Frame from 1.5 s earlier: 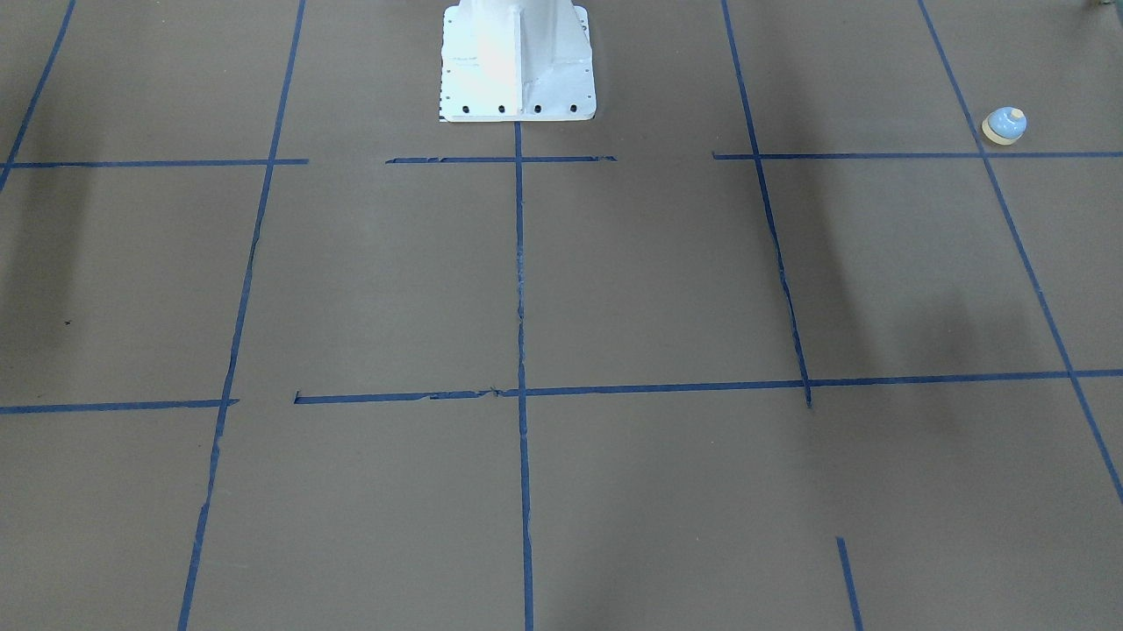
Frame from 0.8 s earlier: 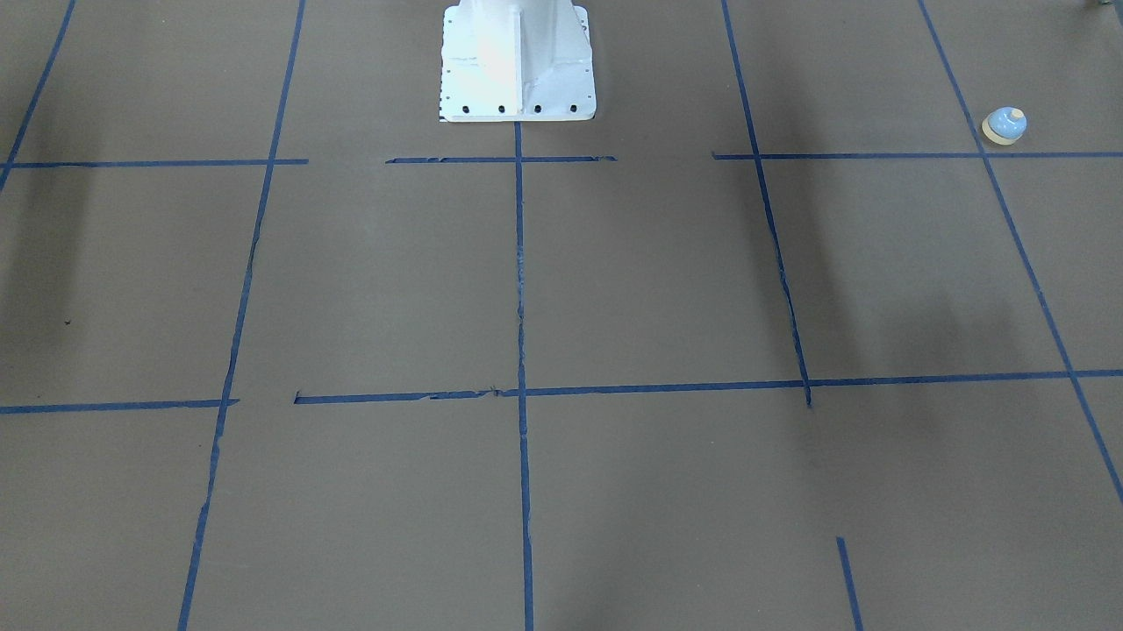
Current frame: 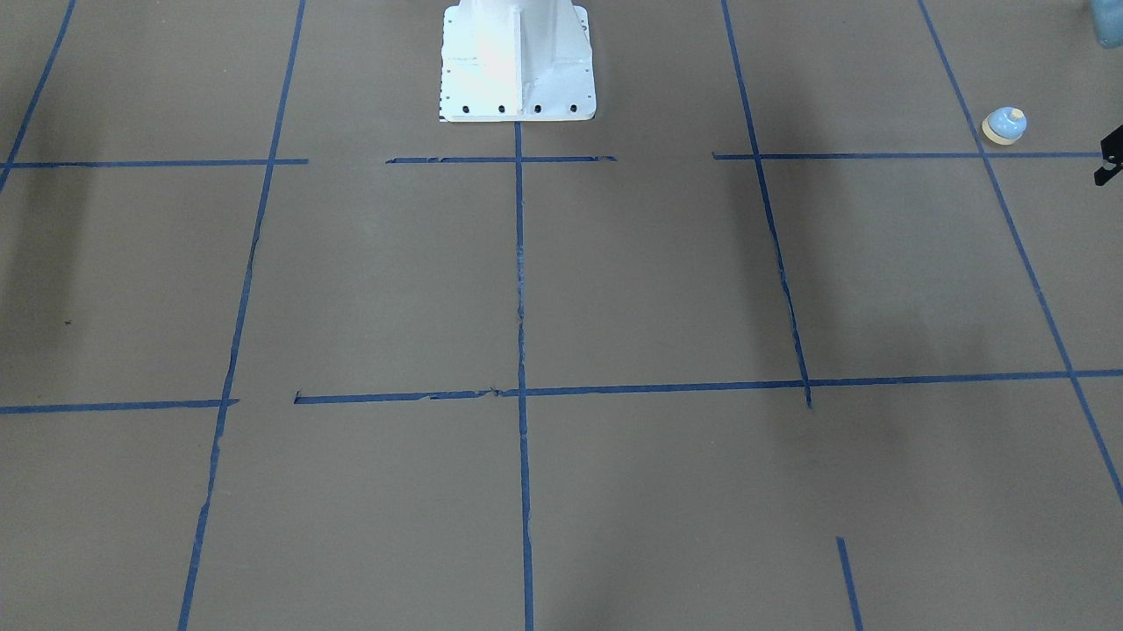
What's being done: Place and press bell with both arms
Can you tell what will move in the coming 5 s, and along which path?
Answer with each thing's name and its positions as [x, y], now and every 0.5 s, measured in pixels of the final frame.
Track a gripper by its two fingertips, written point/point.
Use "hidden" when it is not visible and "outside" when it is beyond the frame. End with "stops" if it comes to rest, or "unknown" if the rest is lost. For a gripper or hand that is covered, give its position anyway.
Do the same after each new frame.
small blue bell with cream base: [1004, 124] [1004, 124] [1004, 124] [1004, 125] [1004, 127] [1004, 129] [1008, 144] [1014, 167] [989, 211] [856, 248] [670, 280]
robot's left gripper: outside/[1097, 184] [1094, 172]/[1036, 162] [1059, 147]/[1007, 136] [1044, 137]/[994, 124] [1033, 134]/[985, 122] [1022, 134]/[989, 126] [1017, 143]/[984, 133] [1032, 176]/[996, 166] [1006, 225]/[967, 217] [881, 273]/[838, 266] [688, 279]/[644, 279]

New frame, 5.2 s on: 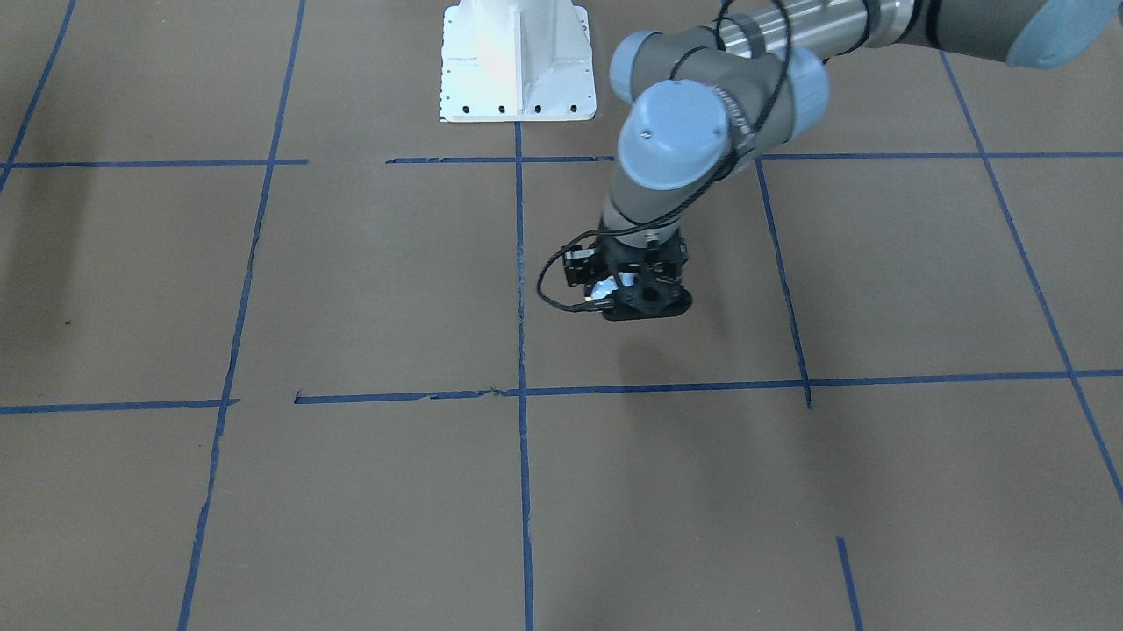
small blue bell with cream base: [607, 291] [548, 310] [512, 324] [521, 329] [529, 333] stops
robot's left gripper: [635, 287]/[590, 290] [539, 310]/[496, 315] [535, 317]/[493, 324] [548, 316]/[486, 325] [576, 325]/[511, 332] [751, 329]/[682, 322] [985, 309]/[910, 292] outside/[1079, 239] outside/[1121, 210] outside/[1115, 206] outside/[1115, 206]
robot's right gripper: outside outside outside outside outside outside outside [229, 269]/[153, 281] [442, 279]/[372, 279] [558, 329]/[513, 325] [547, 334]/[547, 334]

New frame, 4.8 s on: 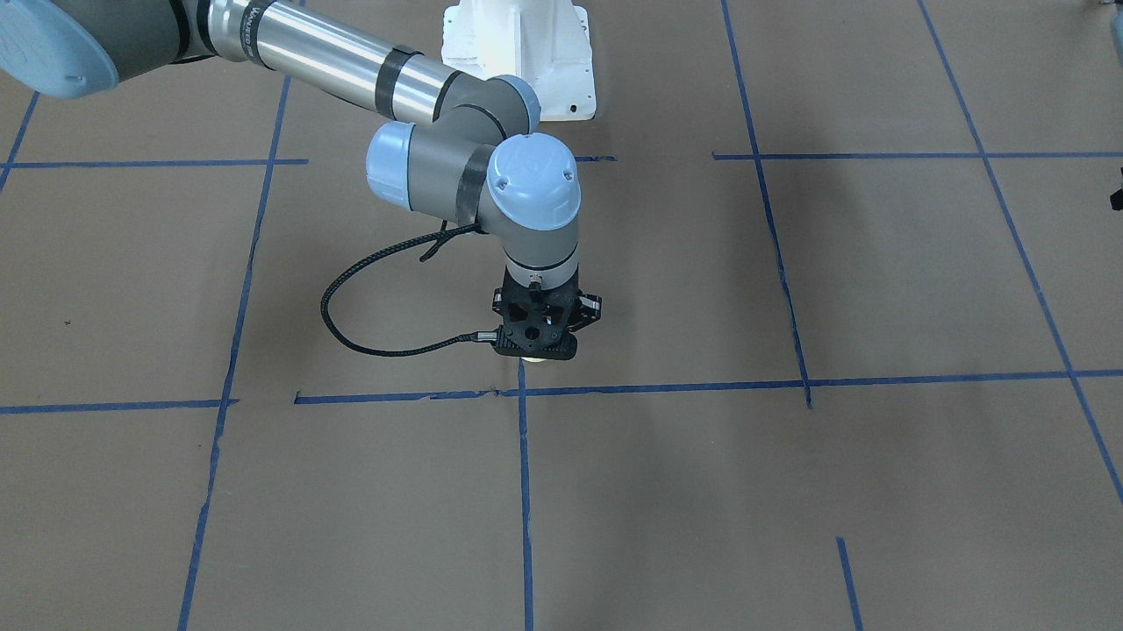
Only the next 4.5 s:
robot's left gripper: outside/[1115, 206] outside/[1115, 206] outside/[1115, 206] outside/[1115, 207] outside/[1113, 198] outside outside stops
robot's right gripper: [556, 335]/[544, 334] [539, 332]/[539, 332] [537, 330]/[537, 330] [542, 328]/[541, 328] [462, 379]/[406, 374] [178, 366]/[87, 377] outside outside outside outside

